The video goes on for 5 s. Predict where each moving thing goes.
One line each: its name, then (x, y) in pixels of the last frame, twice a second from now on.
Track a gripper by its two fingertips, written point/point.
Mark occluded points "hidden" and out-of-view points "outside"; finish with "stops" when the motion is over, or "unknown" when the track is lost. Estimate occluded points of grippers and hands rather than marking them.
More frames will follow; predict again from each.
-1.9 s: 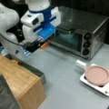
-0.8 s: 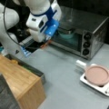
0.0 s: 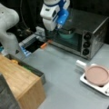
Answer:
glass oven door: (63, 38) (63, 38) (63, 38) (63, 38) (61, 39) (59, 41) (56, 46) (54, 49) (54, 51) (54, 55) (54, 55)
gripper: (57, 28)/(64, 17) (63, 23)/(70, 12) (64, 25)/(71, 15) (64, 28)/(71, 18) (63, 31)/(68, 20) (60, 36)/(64, 24) (54, 47)/(58, 36) (52, 53)/(57, 41) (49, 56)/(54, 44) (49, 52)/(54, 40) (53, 48)/(57, 37)

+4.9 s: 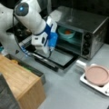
metal oven tray: (69, 36) (69, 36) (69, 36) (69, 36) (69, 36) (69, 36) (70, 36) (70, 36) (70, 35) (70, 36) (68, 38)
teal bowl: (67, 32) (67, 32) (67, 32) (67, 32) (67, 32) (67, 32) (67, 32) (67, 31) (68, 31) (67, 32) (65, 34)
orange toy carrot: (68, 32) (68, 32) (68, 32) (68, 32) (68, 32) (68, 32) (68, 32) (69, 32) (69, 32) (68, 32) (66, 34)
gripper: (52, 49)/(56, 37) (54, 46)/(56, 35) (54, 46)/(54, 35) (57, 47)/(53, 37) (59, 45)/(53, 36) (59, 43)/(53, 34) (61, 42)/(55, 33) (62, 43)/(56, 34) (61, 41)/(58, 36) (60, 40)/(59, 38) (56, 43)/(55, 41)

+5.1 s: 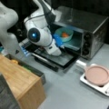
metal oven tray: (67, 38) (65, 40) (64, 42) (63, 44) stops
teal bowl: (64, 35) (62, 36) (60, 38) (59, 40) (59, 40) (59, 40) (59, 40) (60, 40) (64, 40) stops
orange toy carrot: (65, 35) (63, 37) (60, 39) (59, 41) (59, 41) (60, 41) (60, 41) (60, 41) (62, 42) (62, 43) (61, 43)
gripper: (56, 43)/(55, 41) (53, 46)/(52, 44) (51, 48)/(50, 46) (53, 51)/(49, 44) (54, 53)/(49, 43) (53, 52)/(48, 42) (53, 52)/(48, 42) (50, 54)/(49, 43) (51, 52)/(52, 41) (51, 52)/(52, 42) (48, 48)/(51, 38)

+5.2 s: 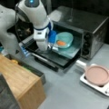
teal bowl: (64, 40) (64, 40) (64, 40) (63, 41) (62, 41) (61, 41) (62, 42) (63, 43) (63, 43) (64, 46) (66, 51)
gripper: (48, 47)/(51, 37) (50, 49)/(54, 39) (52, 50)/(57, 40) (55, 54)/(60, 45) (57, 54)/(61, 45) (57, 54)/(61, 45) (58, 52)/(60, 47) (60, 50)/(60, 49) (60, 50)/(60, 50) (59, 52)/(59, 51) (61, 57)/(61, 57)

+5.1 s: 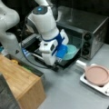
teal bowl: (67, 52) (72, 56) (75, 61) (79, 69) (82, 79) (84, 88) (85, 92) (85, 92) (86, 93) (87, 93) (88, 95)
gripper: (61, 59)/(62, 58) (66, 63)/(66, 62) (68, 68)/(68, 67) (74, 77)/(74, 77) (77, 87)/(77, 86) (77, 99)/(77, 99) (79, 103)/(79, 102) (79, 103)/(79, 102) (79, 103)/(79, 102) (80, 103)/(80, 102) (80, 103)/(80, 103)

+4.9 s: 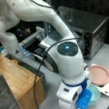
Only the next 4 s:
teal bowl: (88, 95) (87, 96) (85, 99) (83, 102) stops
gripper: (80, 103)/(80, 103) (79, 104)/(79, 103) (78, 105)/(78, 104) outside/(80, 99) outside/(81, 97) (67, 97)/(77, 83) (64, 79)/(76, 68) (60, 60)/(71, 50) (54, 54)/(65, 45)

